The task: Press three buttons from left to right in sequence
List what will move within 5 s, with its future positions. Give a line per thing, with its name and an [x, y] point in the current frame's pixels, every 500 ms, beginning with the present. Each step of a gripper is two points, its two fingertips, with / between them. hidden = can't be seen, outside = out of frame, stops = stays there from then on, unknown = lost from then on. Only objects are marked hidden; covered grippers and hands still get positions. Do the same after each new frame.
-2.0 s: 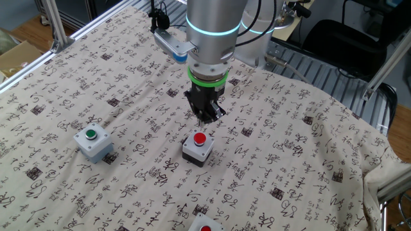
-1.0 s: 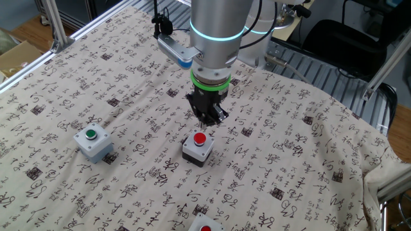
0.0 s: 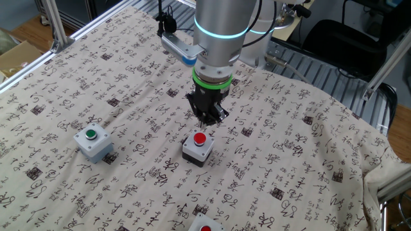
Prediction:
gripper: [204, 129]/[204, 129] [204, 128]/[204, 128] [204, 128]/[204, 128] [204, 129]/[204, 129] [206, 130]/[206, 130] [208, 135]/[208, 135] [211, 143]/[211, 143] [212, 149]/[212, 149] [214, 156]/[214, 156] [211, 163]/[211, 163] [210, 166]/[210, 166]

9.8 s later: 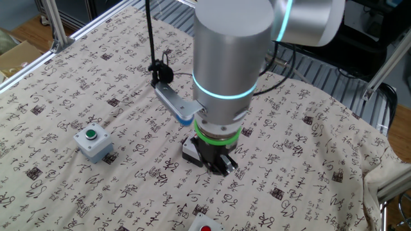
gripper: [217, 180]/[217, 180] [217, 190]/[217, 190] [217, 198]/[217, 198] [216, 205]/[216, 205] [216, 212]/[216, 212] [214, 217]/[214, 217] stops

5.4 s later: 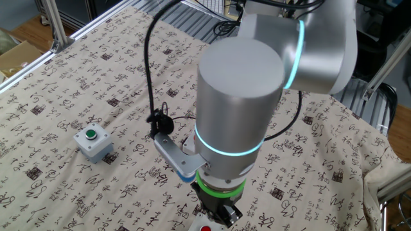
gripper: [214, 218]/[214, 218] [214, 219]/[214, 219] [215, 221]/[215, 221] [213, 226]/[213, 226] outside stops

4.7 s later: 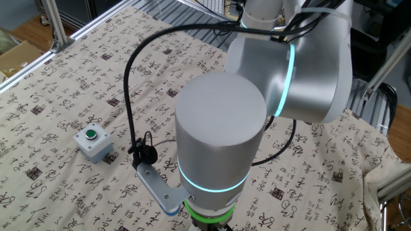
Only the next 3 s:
gripper: outside outside outside [207, 229]/[207, 229] [206, 222]/[206, 222] [205, 210]/[205, 210] [205, 207]/[205, 207]

